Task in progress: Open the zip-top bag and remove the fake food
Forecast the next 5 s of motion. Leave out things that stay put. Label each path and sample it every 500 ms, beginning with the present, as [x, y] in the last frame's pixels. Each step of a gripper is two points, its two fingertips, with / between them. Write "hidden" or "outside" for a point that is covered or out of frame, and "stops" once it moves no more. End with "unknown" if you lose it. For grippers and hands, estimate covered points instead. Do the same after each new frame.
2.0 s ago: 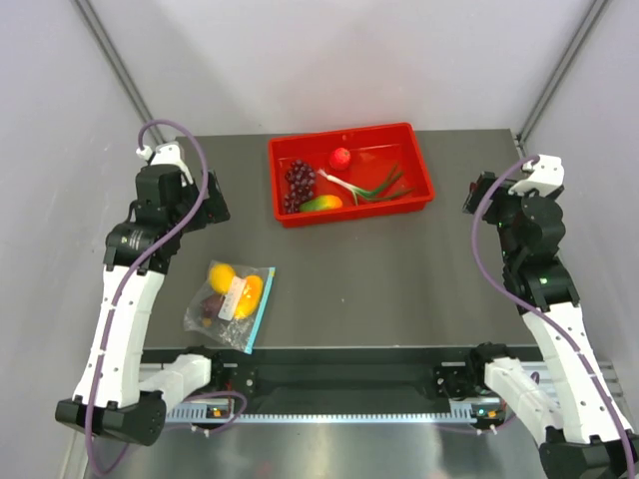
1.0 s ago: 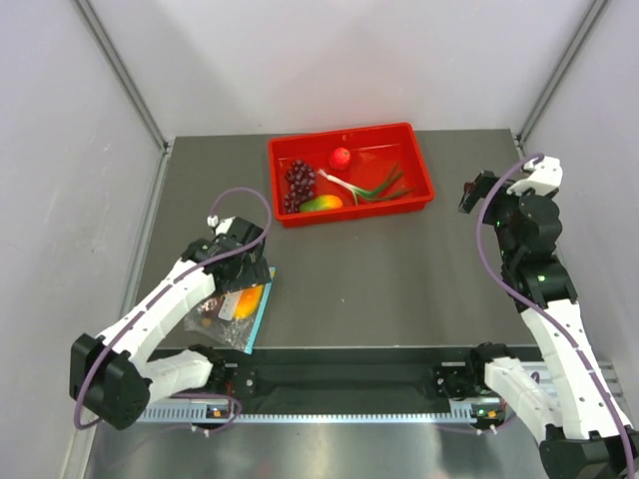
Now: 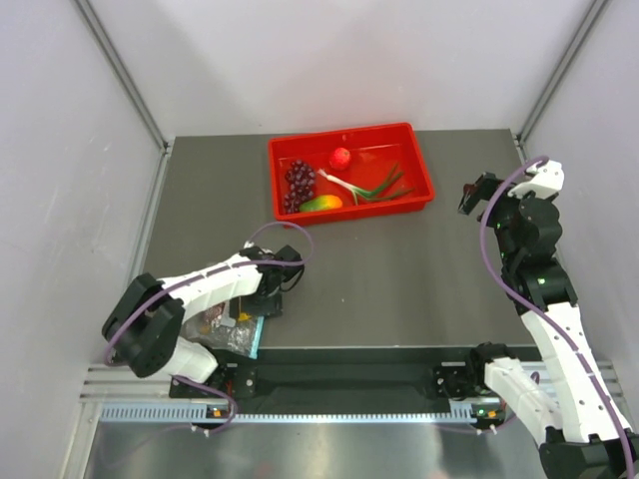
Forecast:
clear zip-top bag with fake food: [229, 315] [235, 313] [315, 266] [352, 251] [362, 252] [363, 255] [363, 255] [369, 263] [374, 271] stops
robot's left gripper: [236, 317]/[263, 317] [254, 314]/[254, 314] [334, 247]/[334, 247] [368, 240]/[368, 240] [374, 245]/[374, 245] [372, 248]/[372, 248] [334, 243]/[359, 234] [318, 228]/[338, 227] [338, 236]/[353, 234] [355, 241]/[366, 240] [358, 247]/[360, 246]
robot's right gripper: [469, 184]/[509, 194] [470, 184]/[510, 195] [447, 197]/[484, 199] [380, 242]/[405, 227] [368, 259]/[387, 243] [376, 256]/[378, 255] [377, 263]/[377, 263] [382, 253]/[382, 253] [378, 259]/[378, 259] [380, 258]/[380, 258] [385, 256]/[385, 256]

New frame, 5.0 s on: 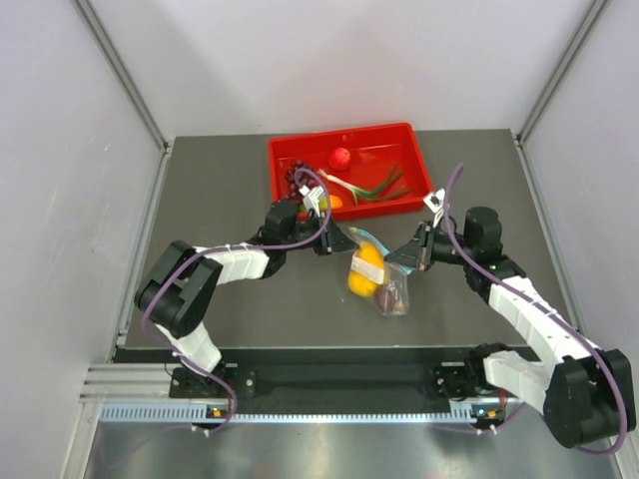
clear zip-top bag with fake food: [378, 273] [379, 271] [390, 264] [397, 265] [395, 266] [392, 273] [383, 294] [381, 299] [383, 301] [386, 303] [392, 308]
robot's left gripper: [359, 246]/[360, 246] [365, 246]/[365, 246] [362, 255]/[362, 255] [356, 250]/[376, 259] [366, 229]/[387, 244] [377, 251]/[381, 255] [367, 277]/[367, 277] [368, 281]/[368, 281] [374, 284]/[374, 284] [376, 286]/[376, 286] [345, 253]/[369, 279]
robot's right gripper: [385, 256]/[385, 256] [388, 263]/[397, 259] [394, 229]/[404, 224] [394, 225]/[408, 221] [396, 242]/[409, 238] [398, 238]/[411, 235] [401, 243]/[414, 240] [390, 247]/[399, 246] [385, 248]/[391, 246] [381, 254]/[381, 254] [385, 260]/[385, 259]

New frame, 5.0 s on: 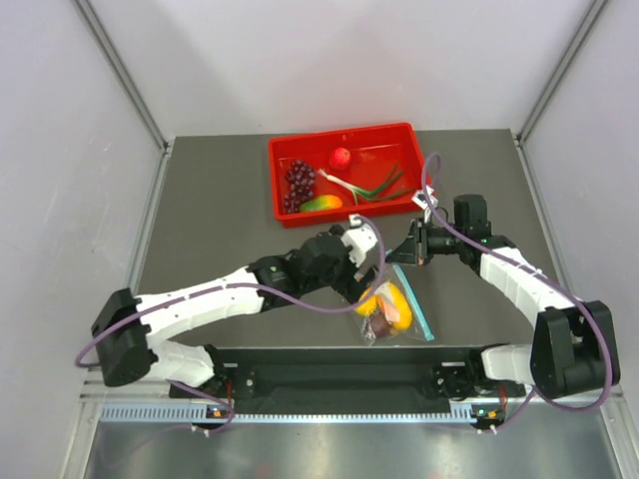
clear zip-top bag with fake food: [392, 308] [390, 304] [391, 300] [392, 300] [390, 305] [390, 308] [390, 308] [390, 308] [389, 308] [388, 307] [382, 297]
robot's left gripper: [346, 256]/[370, 283] [369, 254]/[388, 274] [385, 261]/[400, 279] [391, 272]/[391, 272] [392, 281]/[392, 281] [393, 285]/[393, 285] [394, 285]/[394, 285] [390, 281]/[397, 289] [387, 268]/[395, 279] [395, 275]/[395, 275] [380, 255]/[380, 255]
robot's right gripper: [384, 259]/[385, 259] [386, 262]/[386, 262] [385, 258]/[385, 258] [384, 256]/[385, 255] [392, 253]/[399, 247] [396, 260]/[404, 254] [394, 267]/[400, 262] [396, 266]/[396, 265] stops

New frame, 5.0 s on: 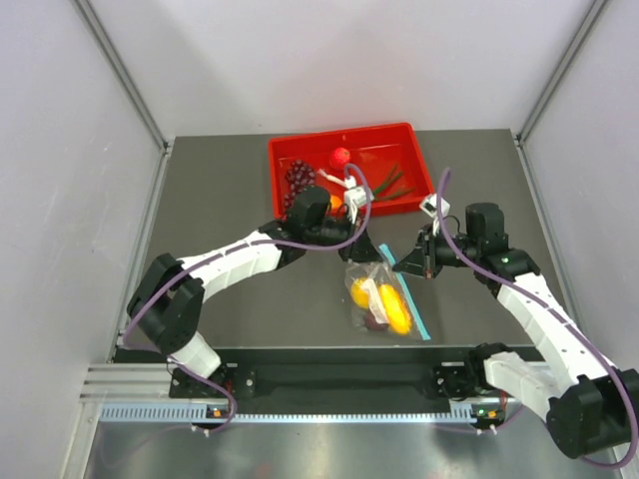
clear zip-top bag with fake food: [382, 298] [375, 278] [362, 274] [365, 278] [366, 280] [365, 281] [363, 281] [384, 250] [389, 259] [393, 270] [390, 275]
robot's left gripper: [382, 258]/[382, 258] [353, 240]/[353, 240] [334, 236]/[334, 236] [347, 247]/[347, 247] [350, 251]/[350, 251] [351, 252]/[351, 252] [352, 247]/[352, 247] [347, 212]/[363, 219] [369, 249]/[387, 253] [371, 262]/[371, 262] [379, 255]/[379, 255]
robot's right gripper: [393, 267]/[394, 267] [396, 273]/[396, 273] [400, 275]/[401, 275] [392, 248]/[404, 241] [385, 251]/[397, 245] [374, 262]/[385, 256] [366, 265]/[366, 265] [382, 237]/[382, 237] [387, 243]/[387, 243] [397, 243]/[397, 243] [392, 231]/[409, 225]

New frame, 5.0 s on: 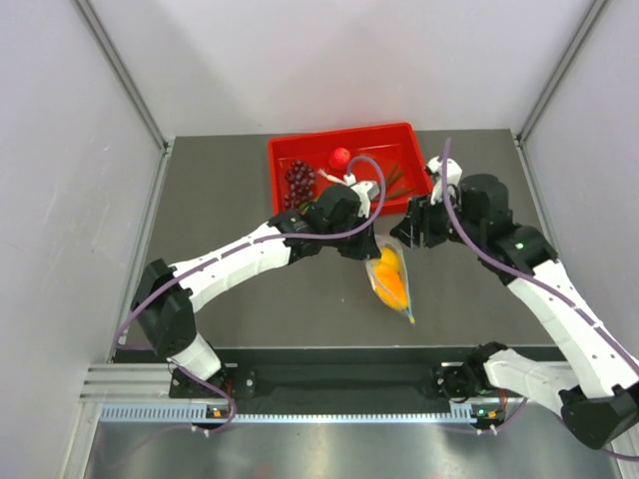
clear zip-top bag with fake food: [390, 275] [389, 280] [390, 276] [385, 278] [376, 276] [374, 278] [360, 276] [355, 276] [354, 276] [348, 271] [340, 269]
robot's left gripper: [379, 255]/[379, 255] [378, 259]/[378, 259] [379, 258]/[379, 258] [381, 260]/[381, 260] [376, 257]/[376, 257] [373, 256]/[373, 256] [364, 257]/[364, 257] [360, 260]/[360, 260] [362, 257]/[362, 257] [367, 249]/[367, 249] [359, 252]/[359, 252]
robot's right gripper: [392, 231]/[409, 224] [377, 259]/[385, 251] [388, 276]/[399, 270] [377, 291]/[395, 277] [368, 290]/[387, 275] [374, 288]/[377, 286] [362, 289]/[378, 277] [355, 290]/[369, 277] [349, 289]/[365, 276] [340, 284]/[357, 270] [341, 279]/[349, 271]

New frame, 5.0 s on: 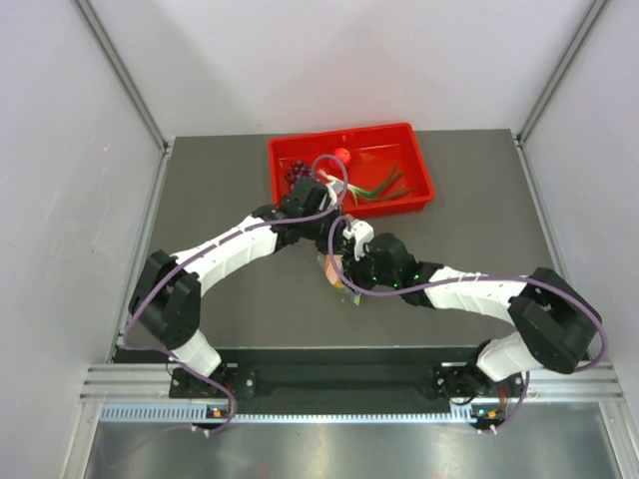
robot's left gripper: [359, 252]/[359, 252] [337, 237]/[362, 239] [329, 245]/[353, 248] [335, 245]/[349, 247] [342, 253]/[342, 253] [349, 261]/[349, 261] [355, 255]/[355, 255] [346, 261]/[346, 261] [343, 263]/[343, 263] [340, 266]/[340, 266] [338, 268]/[338, 268]
robot's right gripper: [341, 279]/[349, 271] [343, 274]/[350, 267] [342, 280]/[349, 274] [341, 281]/[349, 274] [341, 280]/[349, 274] [353, 253]/[364, 248] [365, 269]/[378, 264] [360, 267]/[373, 263] [356, 272]/[370, 268] [347, 270]/[363, 267] [341, 273]/[359, 270]

